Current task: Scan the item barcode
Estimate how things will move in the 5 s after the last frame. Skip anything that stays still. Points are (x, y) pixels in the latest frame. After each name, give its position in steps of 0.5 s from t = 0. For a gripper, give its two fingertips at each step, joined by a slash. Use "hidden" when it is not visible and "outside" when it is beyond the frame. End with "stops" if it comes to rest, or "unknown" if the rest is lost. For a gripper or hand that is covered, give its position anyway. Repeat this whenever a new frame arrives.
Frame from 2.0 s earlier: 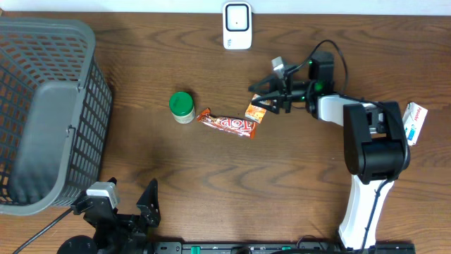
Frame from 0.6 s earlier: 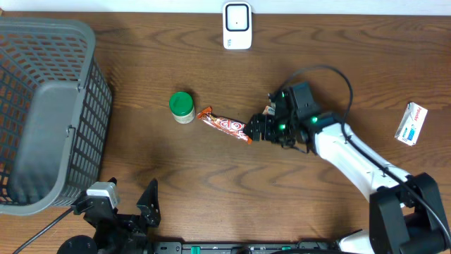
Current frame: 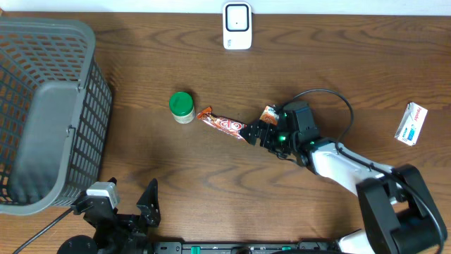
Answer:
red candy bar: (225, 126) (218, 126) (216, 127) (217, 132) (217, 135) (217, 135) (216, 136) (214, 137) (212, 139) (207, 145) (246, 126)
robot's right gripper: (241, 132)/(262, 143) (230, 127)/(246, 135) (235, 133)/(242, 136) (239, 137)/(239, 137) (264, 133)/(277, 128) (237, 153)/(252, 139) (233, 149)/(245, 136) (237, 149)/(240, 146) (227, 150)/(235, 141) (221, 160)/(221, 160) (264, 138)/(264, 138)

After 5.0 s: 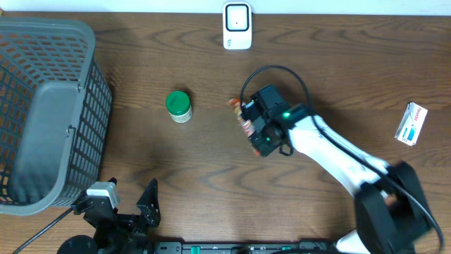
red candy bar: (246, 126) (275, 107) (254, 132) (249, 137) (249, 137) (249, 137) (249, 137) (247, 139) (242, 138) (236, 136) (236, 136)
robot's right gripper: (264, 138)/(264, 138) (290, 125)/(290, 125) (267, 150)/(267, 148) (249, 171)/(260, 147) (231, 149)/(258, 131) (226, 144)/(250, 126) (225, 132)/(248, 119) (242, 135)/(245, 134) (244, 123)/(244, 123) (219, 126)/(243, 144) (232, 117)/(265, 128)

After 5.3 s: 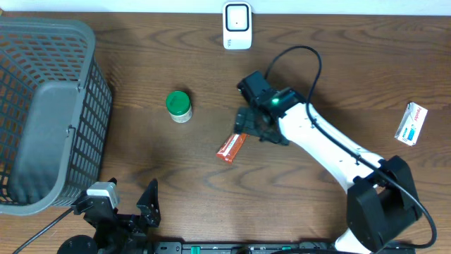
red candy bar: (236, 136) (236, 136) (236, 136) (236, 136) (246, 139) (273, 148) (287, 146) (274, 119) (259, 78) (247, 36) (237, 4)
small orange box: hidden hidden (268, 115) (269, 115) (273, 115) (280, 116) (280, 116) hidden hidden hidden hidden
robot's right gripper: (243, 127)/(276, 137) (287, 136)/(321, 138) (250, 135)/(270, 143) (237, 125)/(252, 136) (243, 128)/(243, 128) (282, 138)/(282, 138) (297, 140)/(297, 140) (282, 115)/(282, 115) (239, 57)/(239, 57) (242, 24)/(242, 24) outside

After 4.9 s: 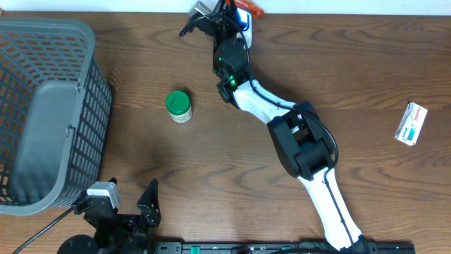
red candy bar: (238, 4) (233, 5) (228, 7) hidden hidden (408, 123) (414, 144) (408, 163) (407, 167) stops
robot's right gripper: outside (215, 4)/(215, 4) (215, 6)/(215, 6) (222, 7)/(222, 7) (309, 34)/(309, 34) (412, 107)/(412, 107) (387, 98)/(420, 111) (290, 76)/(324, 84) (257, 112)/(285, 128) (265, 107)/(292, 124) (272, 116)/(286, 122)

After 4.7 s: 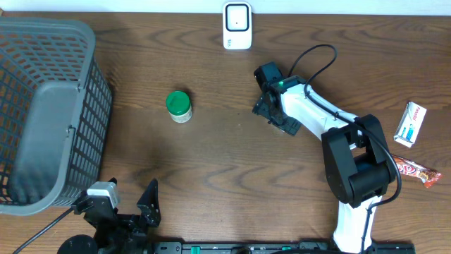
small orange box: hidden hidden (264, 140) (264, 141) (264, 141) (264, 141) (272, 148) (275, 153) (273, 153) (275, 153) (279, 150)
robot's left gripper: (117, 180)/(154, 181) (117, 180)/(154, 181) (117, 180)/(154, 181) (117, 180)/(154, 181) (117, 180)/(154, 181) (117, 180)/(154, 181) (121, 194)/(157, 193) stops
robot's right gripper: (265, 111)/(290, 127) (272, 119)/(287, 121) (248, 146)/(275, 126) (242, 123)/(249, 127) (254, 117)/(254, 117) (253, 127)/(253, 127) (256, 144)/(256, 144) (289, 155)/(289, 155) (250, 157)/(250, 157) (269, 162)/(269, 162) (286, 157)/(287, 156)

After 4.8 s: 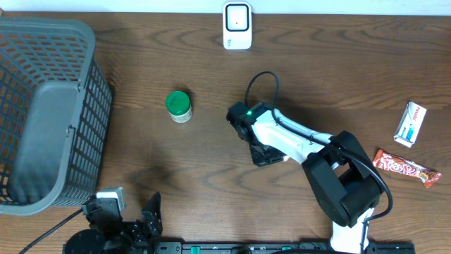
small orange box: (276, 152) (283, 147) (284, 146) (284, 146) (284, 146) (282, 146) (271, 142) (251, 106) (240, 55) (243, 20) (239, 12)
robot's right gripper: (280, 158)/(280, 158) (261, 145)/(296, 150) (269, 133)/(299, 146) (269, 135)/(300, 143) (274, 141)/(294, 146) (275, 147)/(295, 151) (260, 148)/(280, 153) (240, 99)/(255, 101) (235, 42)/(249, 43) (233, 12)/(245, 13) (236, 15)/(247, 15)

